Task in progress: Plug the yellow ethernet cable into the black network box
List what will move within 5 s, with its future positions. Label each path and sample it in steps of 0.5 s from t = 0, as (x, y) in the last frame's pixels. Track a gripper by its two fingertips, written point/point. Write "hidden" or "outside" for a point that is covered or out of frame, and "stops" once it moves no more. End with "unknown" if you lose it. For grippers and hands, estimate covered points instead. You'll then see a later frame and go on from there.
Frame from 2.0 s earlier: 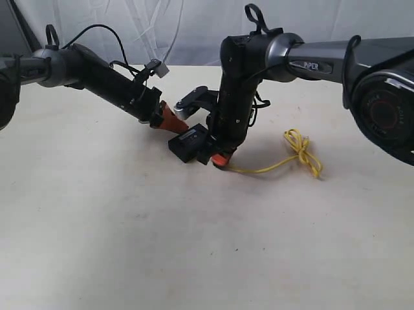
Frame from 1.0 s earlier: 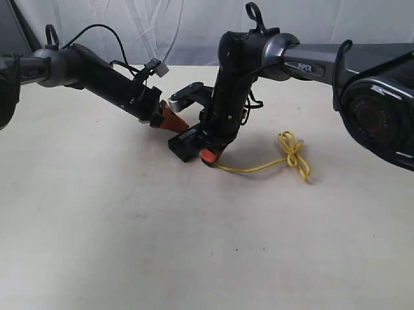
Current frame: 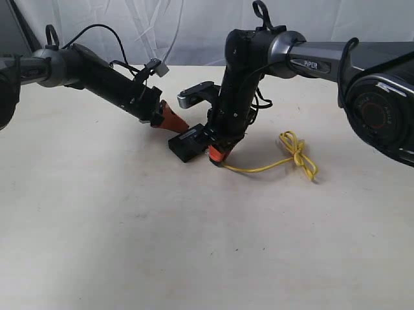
robot's right gripper: (215, 164)/(220, 161) (214, 149)/(219, 146) (213, 156)/(218, 153) (212, 156)/(217, 153) (207, 157)/(212, 154) (208, 156)/(213, 153) (207, 157)/(212, 154) stops

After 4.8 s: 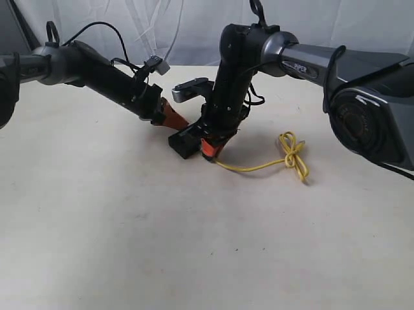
black network box: (190, 139) (192, 145) (193, 152) stops
yellow ethernet cable: (279, 161) (284, 160) (290, 164) (296, 174) (295, 181) (291, 183) (292, 180) (298, 177) (298, 179) (294, 181) (291, 183)
robot's left gripper: (187, 128)/(187, 128) (183, 135)/(183, 135) (186, 140)/(186, 140) (178, 123)/(178, 123) (169, 140)/(170, 141) (172, 151)/(172, 151) (174, 146)/(174, 147) (171, 133)/(171, 134) (186, 141)/(186, 142) (192, 143)/(192, 143) (192, 143)/(192, 143)
robot's right gripper: (205, 158)/(210, 155) (210, 153)/(215, 150) (218, 170)/(223, 167) (225, 159)/(230, 155) (216, 187)/(220, 184) (220, 178)/(224, 175) (213, 170)/(218, 168) (223, 169)/(228, 166) (220, 175)/(225, 171) (215, 179)/(220, 176) (214, 179)/(219, 177)

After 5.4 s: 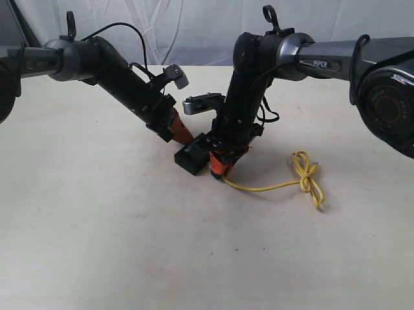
yellow ethernet cable: (292, 183) (294, 179) (295, 181) (298, 182) (299, 182) (301, 183) (301, 183) (302, 183) (302, 183) (303, 181) (301, 180)
robot's right gripper: (214, 178)/(219, 176) (215, 170)/(221, 168) (214, 170)/(219, 169) (220, 167)/(226, 165) (228, 184)/(233, 181) (224, 174)/(246, 163) (223, 186)/(238, 169) (220, 193)/(233, 176) (225, 189)/(237, 172) (225, 187)/(234, 175) (224, 173)/(228, 169)

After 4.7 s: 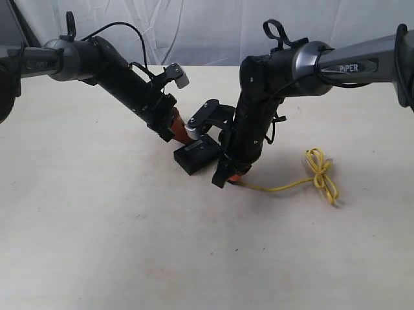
yellow ethernet cable: (303, 180) (299, 179) (298, 178) (297, 177) (297, 177) (298, 177) (297, 176) (296, 175) (296, 174) stops
robot's right gripper: (228, 182)/(231, 178) (223, 172)/(227, 169) (220, 177)/(224, 174) (222, 170)/(226, 167) (223, 172)/(228, 169) (225, 170)/(229, 167) (221, 168)/(225, 165) (221, 164)/(225, 161) (221, 163)/(224, 159) (217, 162)/(221, 158) (218, 158)/(221, 155)

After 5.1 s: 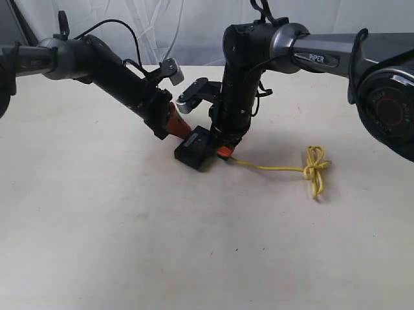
yellow ethernet cable: (296, 170) (290, 159) (288, 158) stops
robot's left gripper: (193, 137)/(193, 137) (183, 136)/(183, 136) (175, 139)/(175, 139) (163, 127)/(163, 127) (145, 96)/(145, 96) (96, 77)/(96, 77) (60, 76)/(60, 77) outside outside outside outside
robot's right gripper: (219, 158)/(222, 154) (217, 155)/(219, 150) (216, 154)/(218, 150) (217, 160)/(220, 156) (217, 156)/(228, 135) (269, 104)/(269, 104) (348, 97)/(348, 97) outside outside outside outside

